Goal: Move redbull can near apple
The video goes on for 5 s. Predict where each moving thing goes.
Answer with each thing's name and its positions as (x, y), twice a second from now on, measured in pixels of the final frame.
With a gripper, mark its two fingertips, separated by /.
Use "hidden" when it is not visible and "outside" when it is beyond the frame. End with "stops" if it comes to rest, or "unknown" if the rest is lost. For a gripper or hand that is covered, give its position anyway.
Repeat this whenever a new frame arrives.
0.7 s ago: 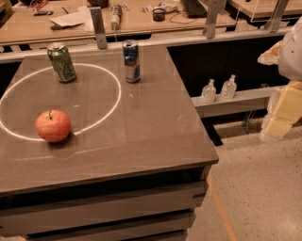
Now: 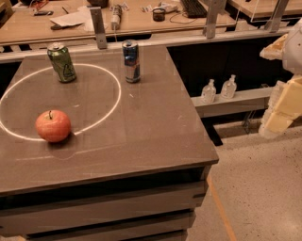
Red Bull can: (132, 62) (132, 62) (132, 62) (132, 62) (132, 62) (132, 62) (132, 62) (132, 61) (132, 61) (129, 60) (113, 60)
robot gripper: (265, 134)/(261, 54) (218, 95)/(215, 27) (172, 56)/(170, 1) (166, 57)/(166, 3) (149, 62)/(154, 10) (136, 66)/(145, 21) (123, 71)/(137, 32) (119, 67)/(130, 39) (119, 56)/(125, 44) (116, 53)/(121, 42) (100, 54)/(104, 42)

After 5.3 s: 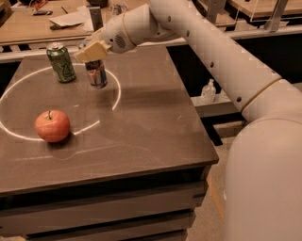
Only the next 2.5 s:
Red Bull can: (93, 64) (73, 74) (67, 89) (72, 94) (78, 98) (81, 101)
robot gripper: (76, 57)/(82, 44) (53, 66)/(59, 51) (47, 82)/(52, 65) (51, 90)/(56, 71) (60, 104)/(65, 65) (67, 116)/(72, 57)

